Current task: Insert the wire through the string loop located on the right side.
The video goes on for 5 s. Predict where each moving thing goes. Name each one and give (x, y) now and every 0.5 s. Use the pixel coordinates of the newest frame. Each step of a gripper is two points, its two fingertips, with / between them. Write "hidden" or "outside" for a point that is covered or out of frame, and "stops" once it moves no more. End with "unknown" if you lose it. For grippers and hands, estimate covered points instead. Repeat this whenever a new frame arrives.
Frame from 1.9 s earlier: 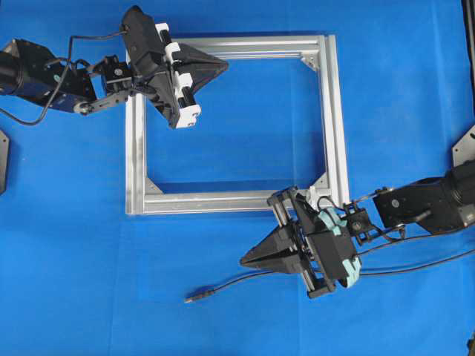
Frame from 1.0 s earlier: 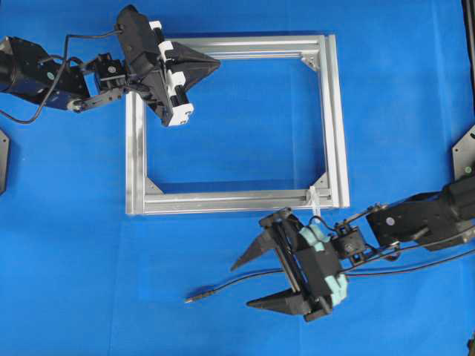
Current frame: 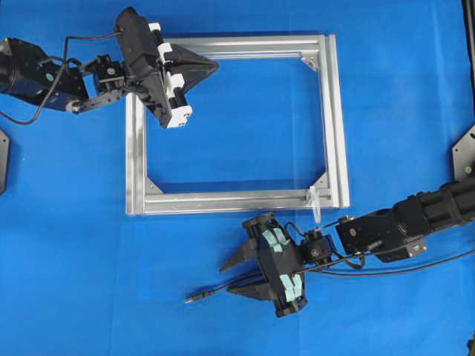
black wire with plug: (329, 273) (328, 271) (328, 270) (329, 270) (340, 261) (359, 245) (387, 225) (400, 217) (401, 212) (399, 197) (399, 197)
robot's right gripper: (222, 291)/(217, 274) (220, 284)/(219, 282) (222, 284)/(221, 282) (226, 283)/(225, 281) (227, 283)/(226, 280) (278, 261)/(278, 259) (345, 234)/(345, 232) (371, 225)/(370, 223) (370, 221)/(369, 219) (366, 203)/(365, 201) (365, 202)/(365, 200)

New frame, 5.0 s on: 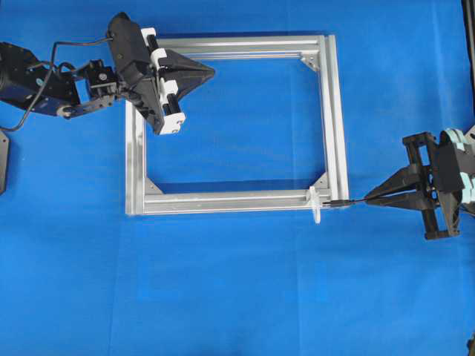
black wire with plug: (399, 197) (399, 197) (399, 197) (399, 197) (399, 197) (388, 202) (375, 202) stops
robot's left gripper: (208, 73)/(209, 76) (208, 73)/(209, 76) (208, 73)/(209, 76) (209, 75)/(210, 78) (209, 75)/(210, 78) (209, 75)/(210, 78) (209, 76)/(210, 80) (217, 116)/(217, 119) (216, 184)/(216, 187) (241, 190)/(241, 194) (288, 205)/(288, 208)
robot's right gripper: (365, 202)/(365, 200) (366, 202)/(365, 200) (365, 202)/(365, 200) (365, 203)/(364, 201) (365, 203)/(364, 200) (344, 206)/(344, 204) (314, 201)/(314, 199) stops

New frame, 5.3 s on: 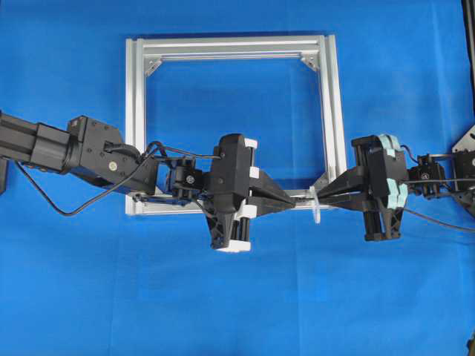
black wire with plug: (375, 202) (375, 202) (375, 202) (375, 202) (375, 202) (375, 202) (375, 202) (375, 202) (375, 202) (374, 203) (365, 207)
robot's left gripper: (289, 205)/(289, 209) (292, 183)/(289, 235) (287, 181)/(286, 227) (289, 182)/(287, 227) (289, 182)/(287, 227) (289, 182)/(287, 227) (284, 199)/(284, 211) (286, 201)/(285, 208) (287, 201)/(287, 208) (287, 202)/(287, 209) (268, 202)/(268, 209)
robot's right gripper: (313, 201)/(313, 199) (314, 201)/(314, 199) (314, 201)/(314, 199) (313, 201)/(313, 199) (314, 201)/(314, 199) (314, 201)/(314, 199) (314, 201)/(314, 199) (314, 201)/(314, 199) (315, 216)/(312, 187) (316, 225)/(313, 178) (316, 225)/(312, 178)

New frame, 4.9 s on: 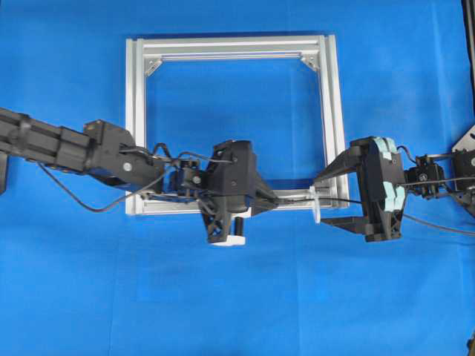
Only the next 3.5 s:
black wire with plug: (369, 205) (342, 216) (310, 215) (291, 212) (289, 212) (305, 205) stops
robot's left gripper: (274, 201)/(273, 208) (222, 202)/(222, 209) (155, 196)/(154, 203) (113, 189)/(111, 196) (110, 191)/(108, 199) (112, 174)/(103, 218) (119, 174)/(109, 219) (119, 169)/(107, 218)
robot's right gripper: (316, 225)/(312, 178) (316, 225)/(312, 178) (313, 227)/(309, 180) (309, 229)/(305, 181) (310, 229)/(305, 181) (310, 229)/(306, 181) (312, 229)/(307, 180) (327, 224)/(321, 172)

